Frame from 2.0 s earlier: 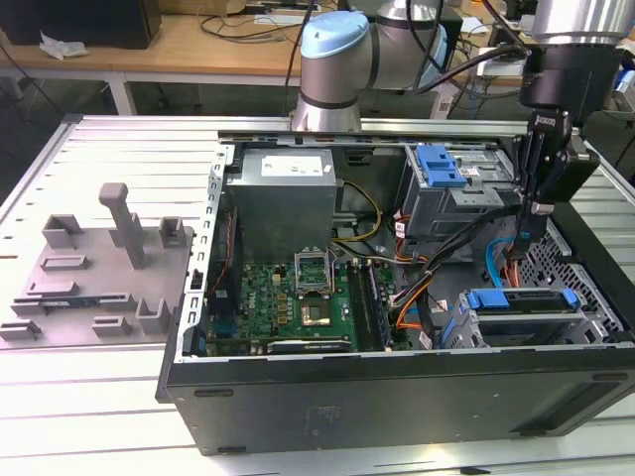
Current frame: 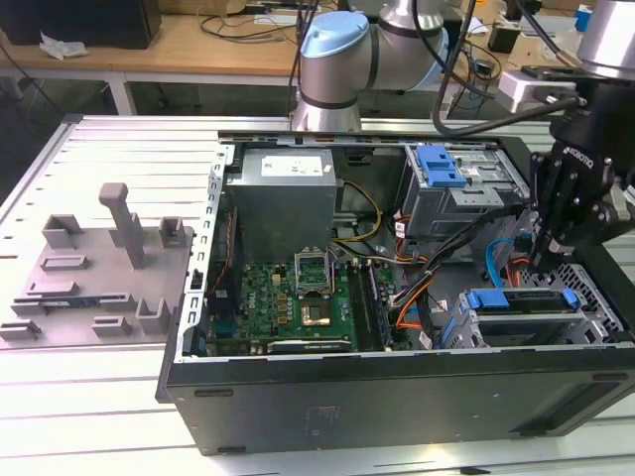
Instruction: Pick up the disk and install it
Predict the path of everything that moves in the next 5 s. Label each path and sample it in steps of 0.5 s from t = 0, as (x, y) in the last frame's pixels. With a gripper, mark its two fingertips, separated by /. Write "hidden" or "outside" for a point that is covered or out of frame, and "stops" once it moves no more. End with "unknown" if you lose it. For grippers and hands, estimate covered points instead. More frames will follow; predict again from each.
black SATA power connector: (540, 267) (542, 271) (545, 275) (546, 276) stops
gripper: (544, 261)/(547, 266) (547, 265)/(550, 269) (551, 270)/(555, 275) stops

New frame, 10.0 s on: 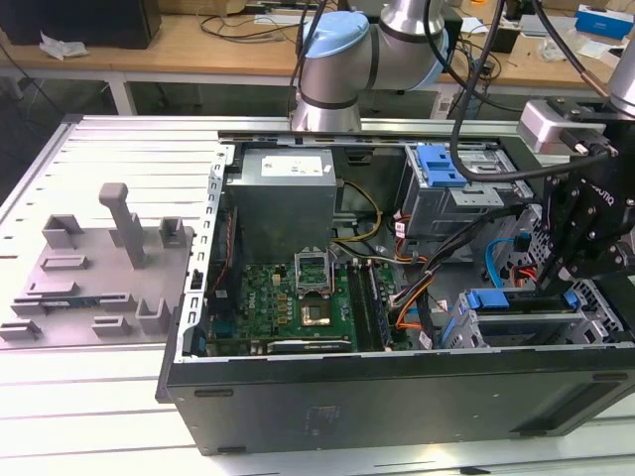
gripper: (552, 283)/(555, 288) (552, 283)/(555, 288) (551, 284)/(554, 290) (550, 286)/(553, 291) (550, 285)/(553, 290) (554, 278)/(557, 284) (557, 274)/(560, 280) stops

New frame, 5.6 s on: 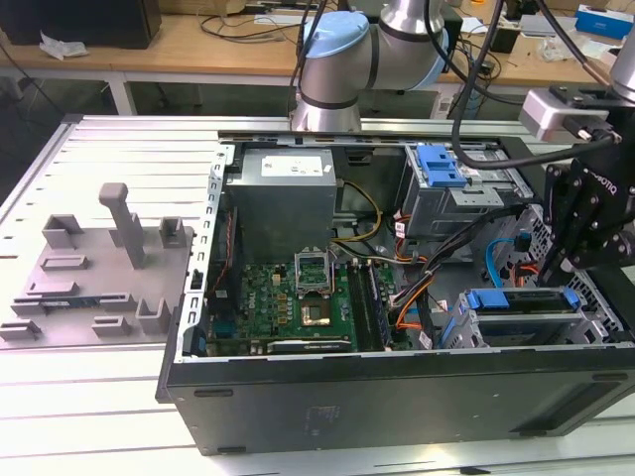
gripper: (554, 275)/(557, 280) (554, 277)/(557, 282) (552, 279)/(556, 284) (551, 281)/(554, 286) (550, 283)/(553, 288) (549, 284)/(552, 289) (549, 286)/(552, 291) (549, 289)/(553, 294) (556, 267)/(569, 287) (559, 258)/(576, 283) (559, 258)/(577, 282)

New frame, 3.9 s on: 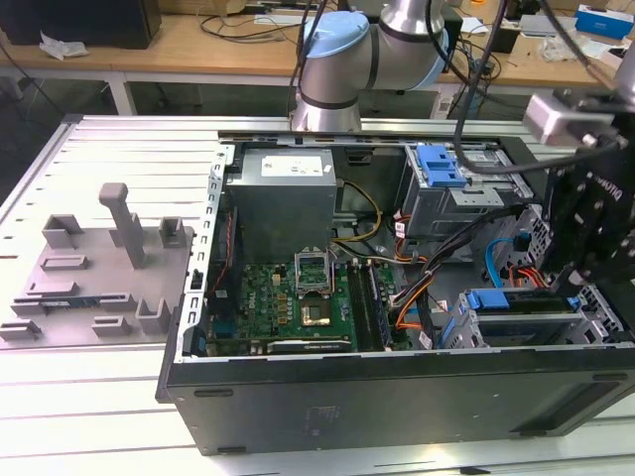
gripper: (553, 271)/(566, 290) (559, 258)/(576, 283) (559, 258)/(577, 283) (560, 257)/(577, 282) (560, 256)/(578, 281) (561, 256)/(578, 280) (562, 254)/(580, 278) (557, 240)/(576, 260) (549, 231)/(568, 247) (529, 230)/(547, 245) (526, 233)/(541, 248)

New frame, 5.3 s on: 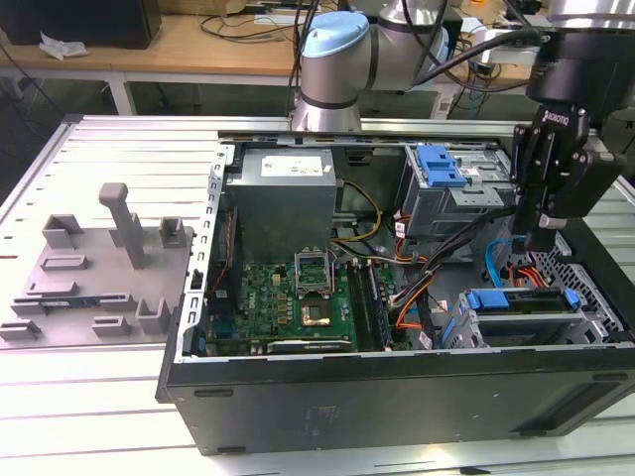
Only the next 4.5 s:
gripper: (522, 234)/(536, 249) (516, 228)/(531, 240) (517, 230)/(532, 242) (517, 231)/(533, 243) (516, 232)/(532, 244) (515, 233)/(531, 245) (517, 235)/(529, 244) (518, 237)/(526, 244) stops

